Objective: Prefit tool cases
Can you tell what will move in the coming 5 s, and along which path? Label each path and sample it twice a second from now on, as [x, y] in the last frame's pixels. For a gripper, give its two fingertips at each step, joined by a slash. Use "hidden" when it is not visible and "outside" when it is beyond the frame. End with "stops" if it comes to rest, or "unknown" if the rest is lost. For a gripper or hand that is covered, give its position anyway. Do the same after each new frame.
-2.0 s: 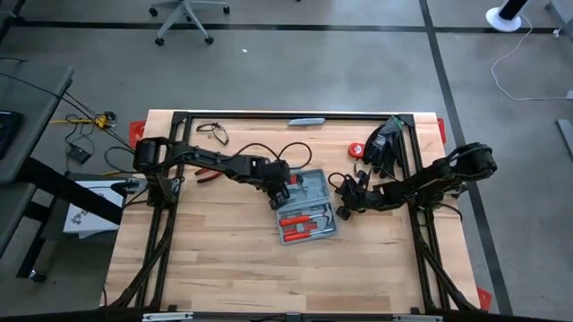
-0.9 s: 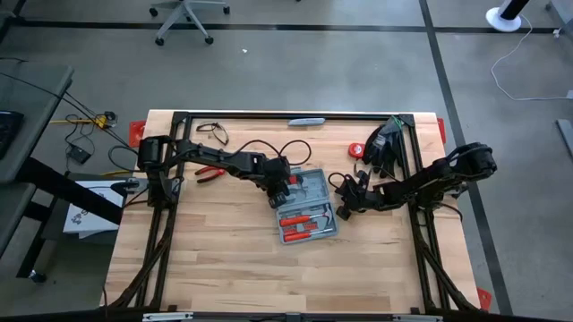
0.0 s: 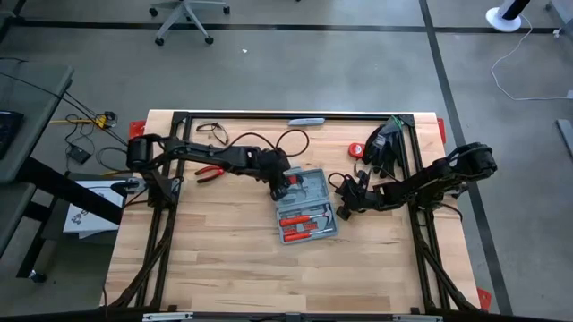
red-handled pliers: [214, 174] [214, 174] [214, 174] [214, 174] [214, 174] [214, 174] [214, 174] [214, 174] hidden hidden [259, 175]
robot's left gripper: [283, 175]/[285, 181] [282, 183]/[283, 184] [276, 178]/[277, 179] [271, 179]/[272, 181] [278, 182]/[279, 184] [272, 173]/[273, 175] [236, 167]/[239, 171] [211, 172]/[218, 180] [213, 178]/[220, 183] [221, 177]/[222, 178] [259, 183]/[261, 184]

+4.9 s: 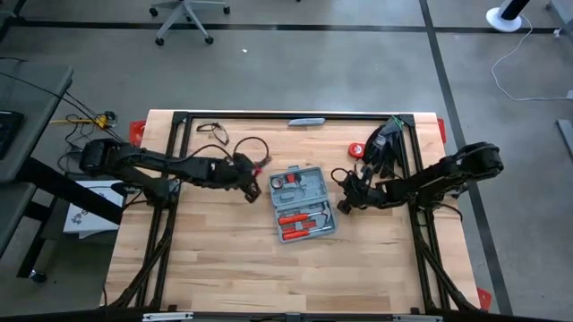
red-handled pliers: [251, 173] [293, 184] [296, 190] [296, 192] [297, 196] [299, 203] [297, 202] [294, 197] stops
robot's left gripper: [253, 178]/[254, 179] [290, 195]/[291, 196] [293, 196]/[294, 198] [293, 194]/[296, 201] [292, 182]/[293, 184] [296, 186]/[296, 186] [297, 201]/[297, 201] [300, 175]/[300, 175] [300, 190]/[300, 190] stops
robot's right gripper: [338, 183]/[338, 183] [339, 178]/[339, 178] [341, 179]/[341, 179] [341, 178]/[341, 178] [339, 179]/[339, 179] [339, 179]/[339, 179] [338, 179]/[338, 179] [335, 162]/[335, 162] [340, 152]/[340, 152] [351, 145]/[351, 145] [344, 149]/[344, 149]

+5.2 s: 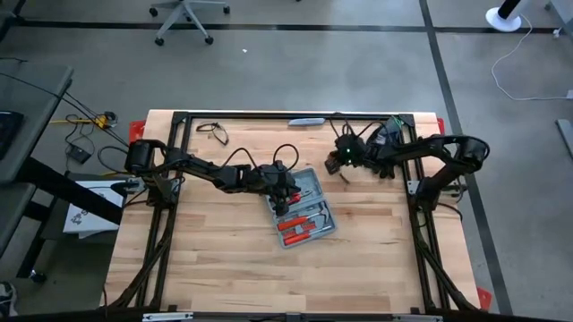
robot's right gripper: [332, 156]/[332, 156] [336, 157]/[336, 157] [343, 167]/[344, 166] [334, 177]/[339, 172] [335, 181]/[340, 176] [336, 177]/[342, 173] [337, 176]/[343, 172] [335, 180]/[341, 176] [338, 175]/[339, 175] [333, 170]/[333, 170] [326, 169]/[326, 169]

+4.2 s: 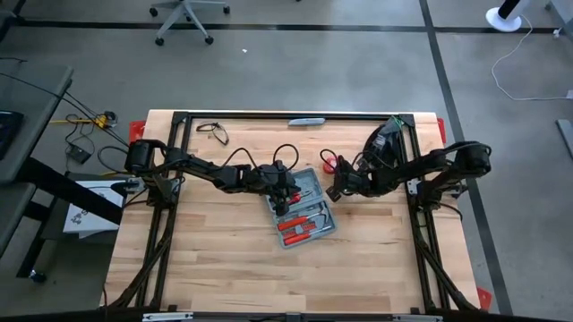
red tape measure: [330, 165] [326, 169] [321, 173] [317, 177] [309, 182] [299, 183] [294, 182] [295, 180] [297, 178] [300, 178] [303, 179]
robot's right gripper: [335, 175]/[335, 175] [332, 167]/[332, 167] [324, 171]/[324, 171] [321, 173]/[321, 173] [312, 176]/[312, 176] [302, 178]/[302, 178] [297, 178]/[297, 178] [304, 178]/[304, 178] [306, 181]/[306, 181] [305, 185]/[305, 185] [305, 186]/[305, 186]

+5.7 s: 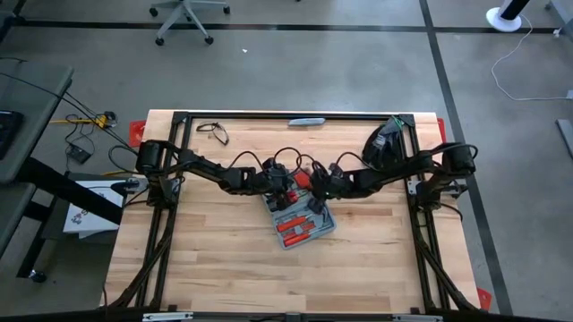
robot's left gripper: [294, 182]/[294, 182] [294, 183]/[294, 183] [285, 176]/[285, 176] [283, 176]/[283, 176] [276, 175]/[276, 175] [266, 173]/[266, 173] stops
robot's right gripper: [309, 189]/[311, 186] [316, 161]/[319, 157] [305, 170]/[305, 170] [301, 175]/[301, 175] [285, 175]/[285, 175] [278, 189]/[278, 189] [278, 197]/[278, 197] [277, 192]/[277, 192] [277, 194]/[277, 194] [278, 197]/[278, 197] [279, 199]/[279, 199]

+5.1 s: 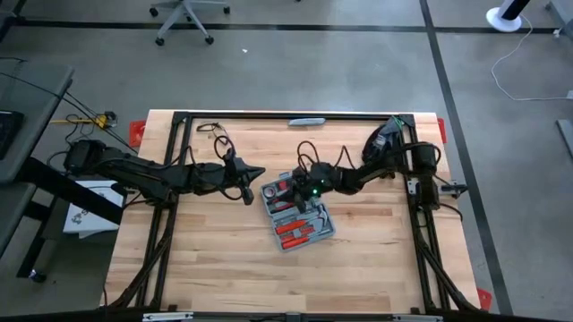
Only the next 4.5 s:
robot's left gripper: [265, 169]/[265, 169] [265, 169]/[265, 169] [265, 169]/[265, 169] [271, 170]/[271, 170] [275, 173]/[275, 173] [251, 167]/[251, 167] [256, 168]/[256, 168] [264, 168]/[264, 168] [267, 170]/[267, 170] [274, 168]/[274, 168]
robot's right gripper: [278, 199]/[278, 199] [278, 197]/[278, 197] [280, 199]/[280, 199] [286, 199]/[286, 199] [283, 196]/[283, 196] [277, 204]/[277, 204] [281, 193]/[281, 193] [293, 177]/[293, 177] [289, 180]/[289, 180] [306, 178]/[306, 178]

